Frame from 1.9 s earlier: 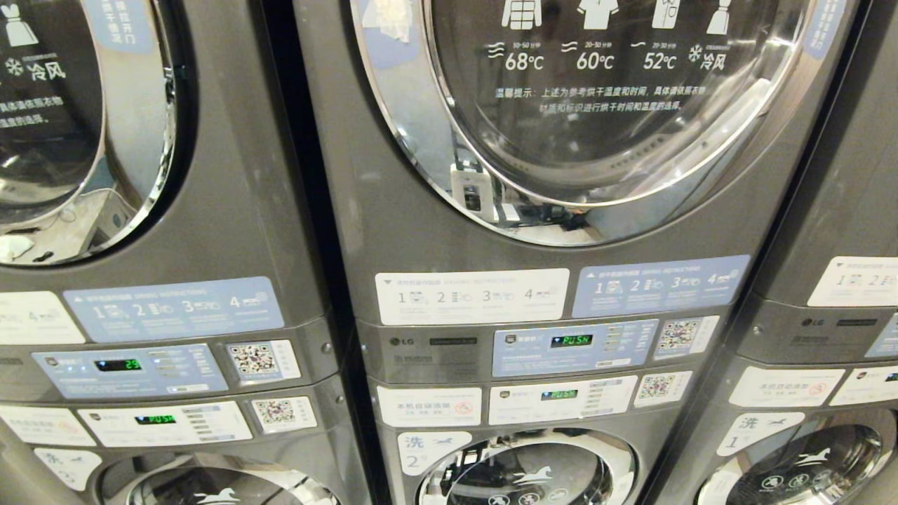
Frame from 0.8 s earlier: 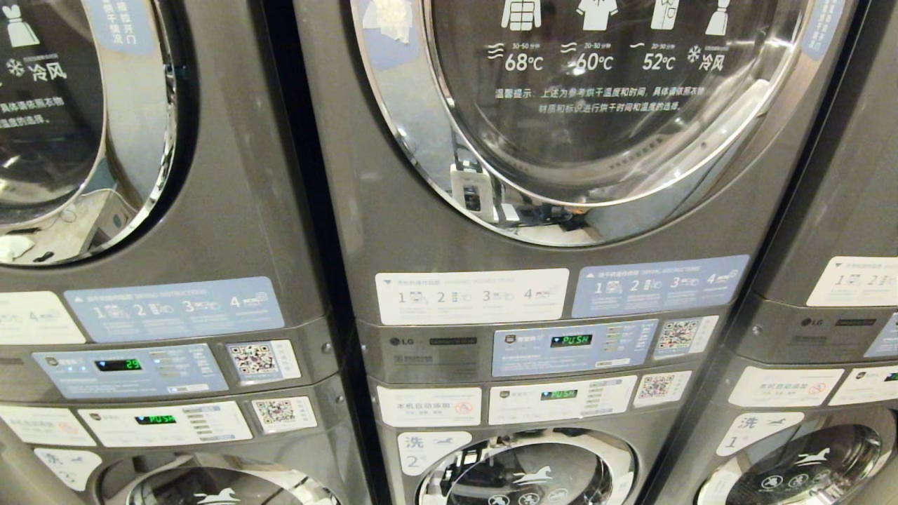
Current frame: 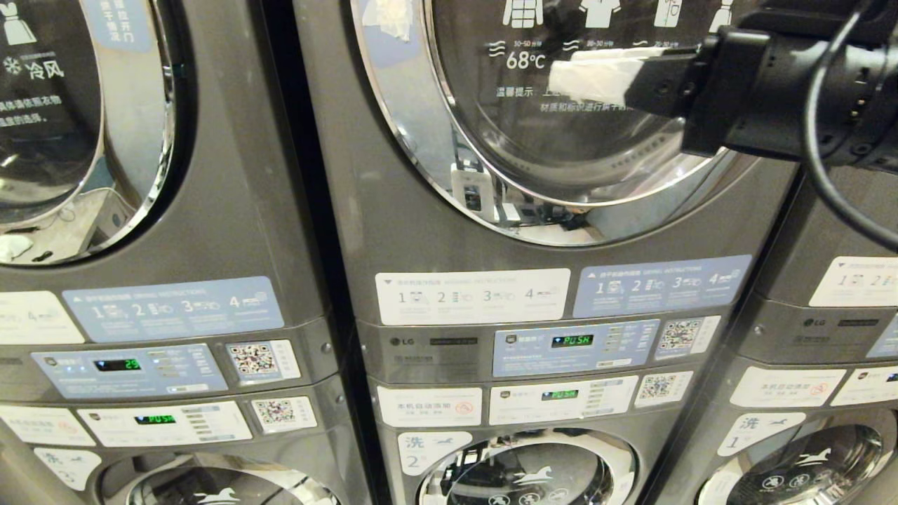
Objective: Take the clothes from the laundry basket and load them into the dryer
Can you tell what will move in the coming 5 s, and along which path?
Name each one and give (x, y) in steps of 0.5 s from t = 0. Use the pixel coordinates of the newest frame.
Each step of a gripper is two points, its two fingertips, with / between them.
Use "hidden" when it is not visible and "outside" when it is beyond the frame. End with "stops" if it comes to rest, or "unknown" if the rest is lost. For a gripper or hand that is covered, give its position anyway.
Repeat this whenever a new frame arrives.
round glass dryer door: (600, 84) (600, 84) (600, 84) (600, 84) (600, 84) (602, 90) (615, 98) (636, 109) (661, 119) (679, 125) (685, 126)
right gripper: (549, 79)/(570, 58) (463, 33)/(481, 25) (396, 58)/(414, 50) (374, 91)/(391, 85) (357, 108)/(374, 102) (401, 100)/(447, 74) (502, 75)/(556, 44) (646, 37)/(687, 17) (732, 14)/(765, 0) outside outside

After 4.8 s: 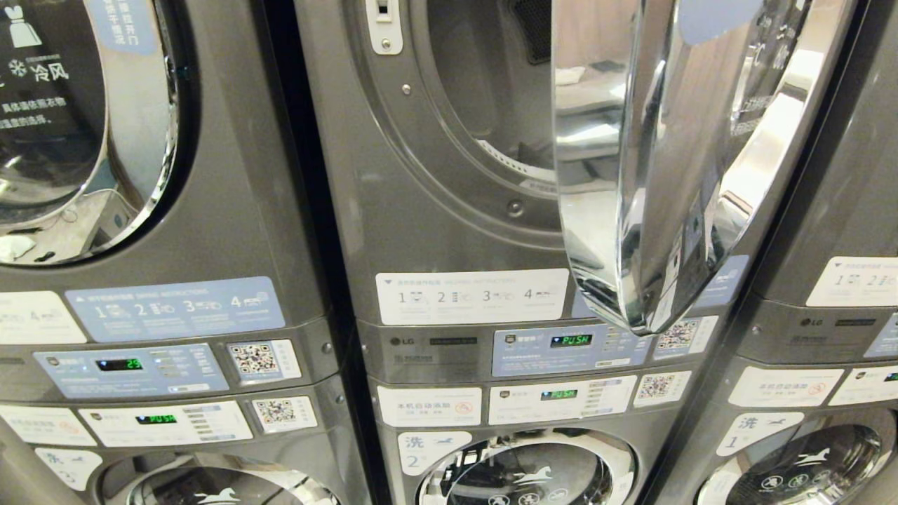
round glass dryer door: (685, 126) (685, 126) (685, 126) (685, 126) (685, 126) (571, 126) (457, 126) (347, 126) (288, 129) (290, 129) (312, 114)

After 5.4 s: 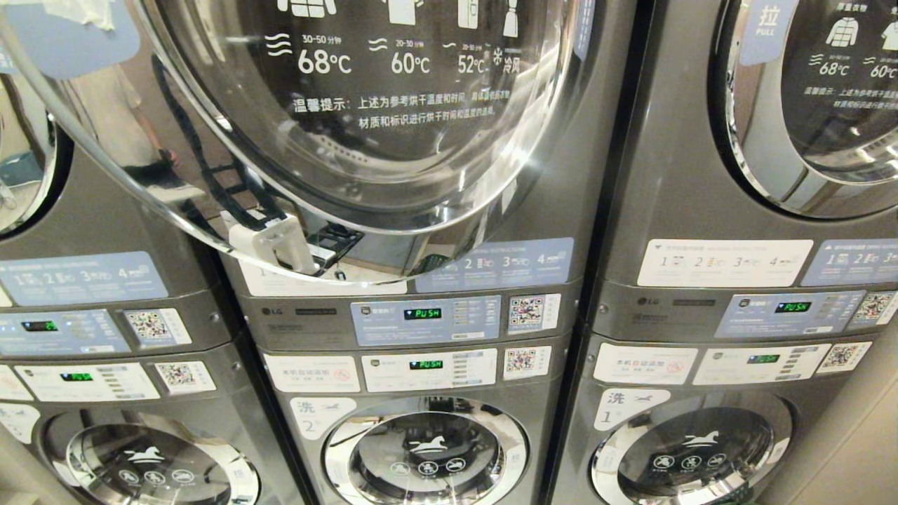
left gripper: outside outside outside (129, 169)/(120, 160) (143, 185)/(135, 175) (158, 200)/(150, 190) (172, 207)/(164, 197) (174, 208)/(166, 199) (176, 211)/(167, 201) (177, 213)/(169, 203) (183, 212)/(174, 202)

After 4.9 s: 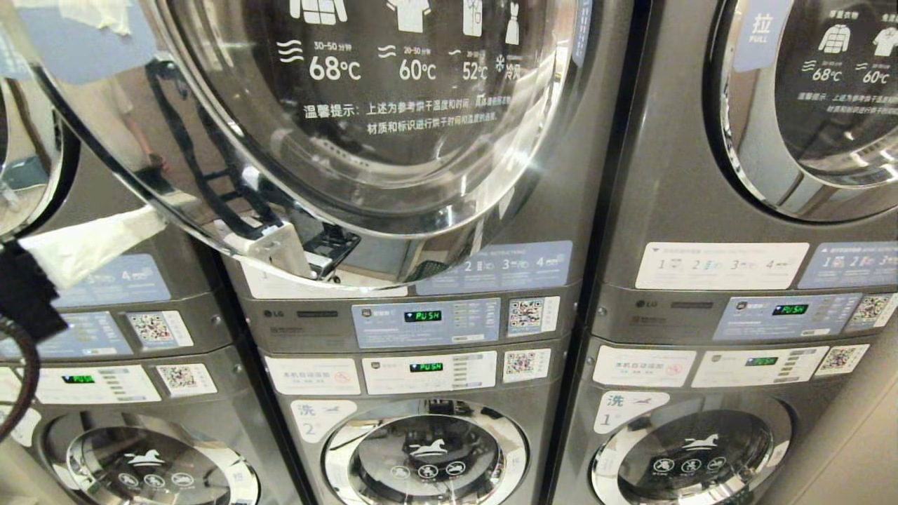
round glass dryer door: (334, 107) (346, 111) (358, 115) (420, 122) (637, 137) (737, 135) (739, 120) (736, 111) (735, 109) (735, 109) (727, 109)
left gripper: (180, 213)/(171, 203) (204, 204)/(196, 194) (228, 194)/(220, 184) (259, 196)/(252, 186) (282, 278)/(275, 267) (203, 453)/(196, 443) outside outside outside outside outside

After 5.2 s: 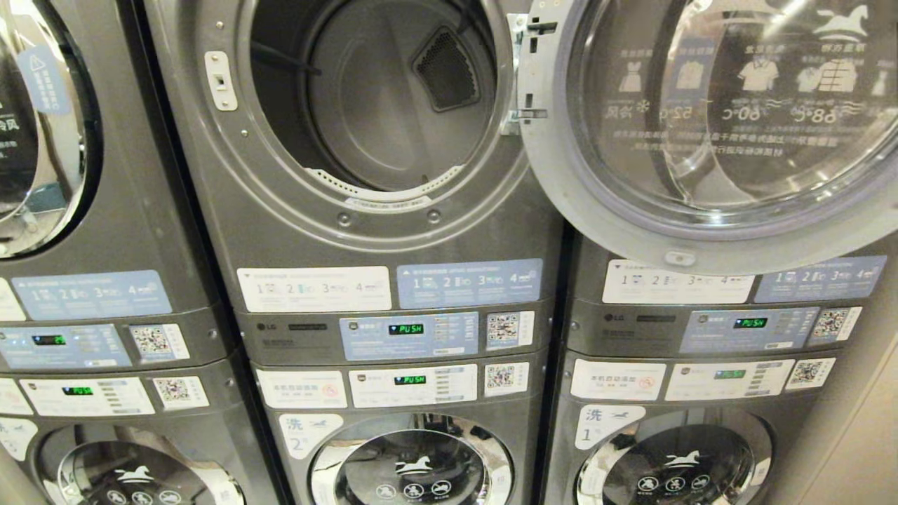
round glass dryer door: (723, 109) (679, 108) (622, 107) (572, 105) (570, 102) (568, 98) (567, 94) (568, 91) (569, 87) (570, 82) (570, 76)

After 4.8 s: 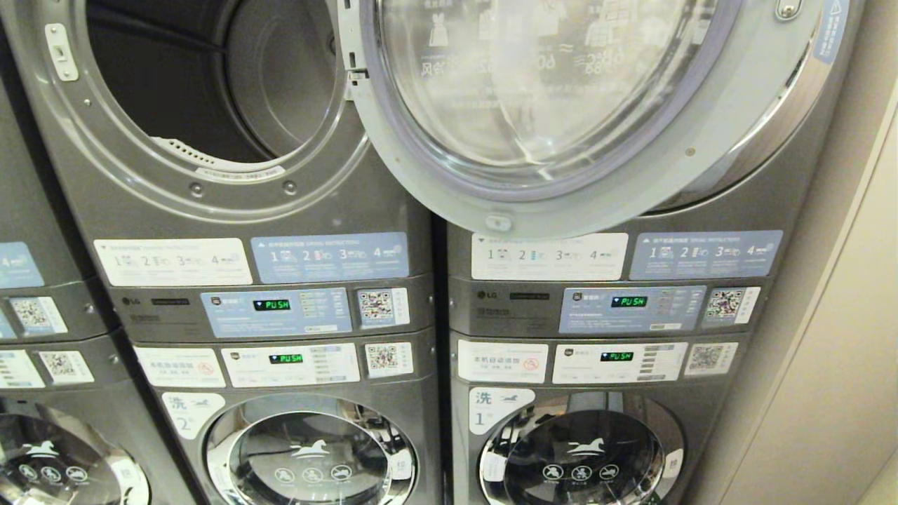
round glass dryer door: (570, 79) (571, 72) (571, 65) (570, 56) (562, 46) (534, 31) (508, 14) hidden hidden hidden hidden

